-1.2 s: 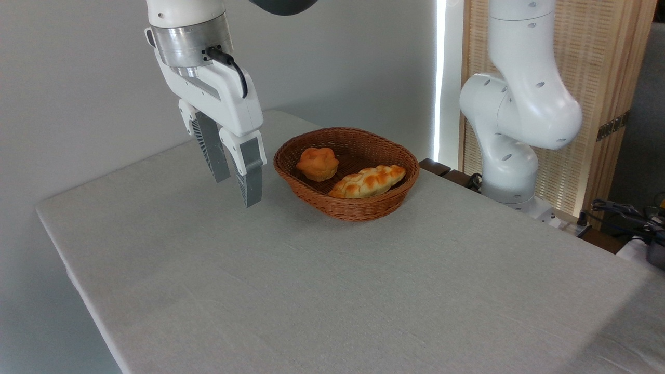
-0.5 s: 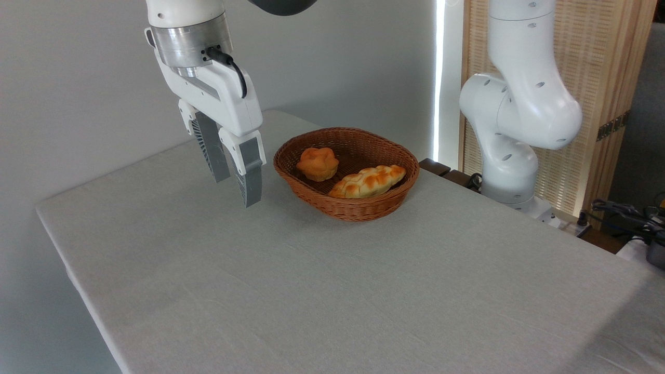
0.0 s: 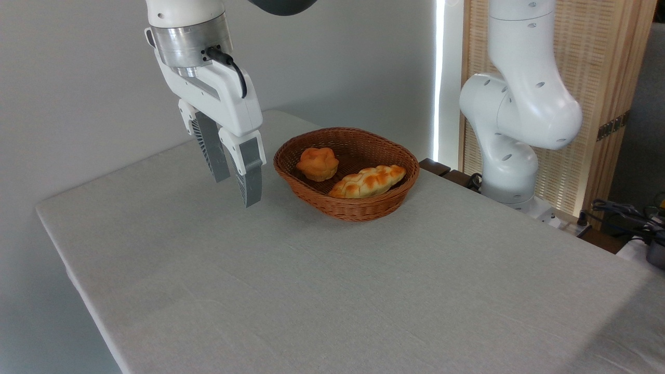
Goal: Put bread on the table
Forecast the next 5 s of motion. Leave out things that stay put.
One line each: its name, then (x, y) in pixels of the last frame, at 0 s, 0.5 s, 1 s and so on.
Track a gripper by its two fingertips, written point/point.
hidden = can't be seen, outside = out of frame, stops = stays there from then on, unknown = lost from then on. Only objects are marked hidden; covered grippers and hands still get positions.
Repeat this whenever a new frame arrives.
round orange bread bun: (318, 164) (318, 164) (318, 164) (318, 164) (318, 164) (318, 164) (318, 164) (317, 163) (323, 149) (301, 145) (271, 145)
white gripper with gray fingers: (222, 180)/(253, 204) (232, 164)/(261, 187) (242, 148)/(269, 171) (283, 141)/(304, 164) (310, 140)/(326, 160) (309, 147)/(325, 166) (306, 151)/(321, 171) (310, 156)/(317, 166) (317, 141)/(323, 149) (296, 137)/(303, 144) (268, 136)/(274, 143)

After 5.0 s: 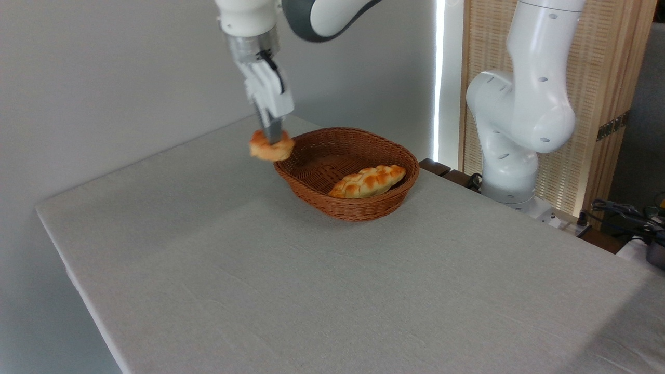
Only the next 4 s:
round orange bread bun: (271, 145) (233, 197) (223, 213) (221, 220) stops
white gripper with gray fingers: (268, 136)/(274, 143) (231, 188)/(237, 195) (219, 199)/(231, 212) (212, 196)/(231, 216) (225, 162)/(251, 185) (235, 151)/(268, 174) (239, 149)/(276, 172) (239, 154)/(278, 176) (239, 166)/(278, 189)

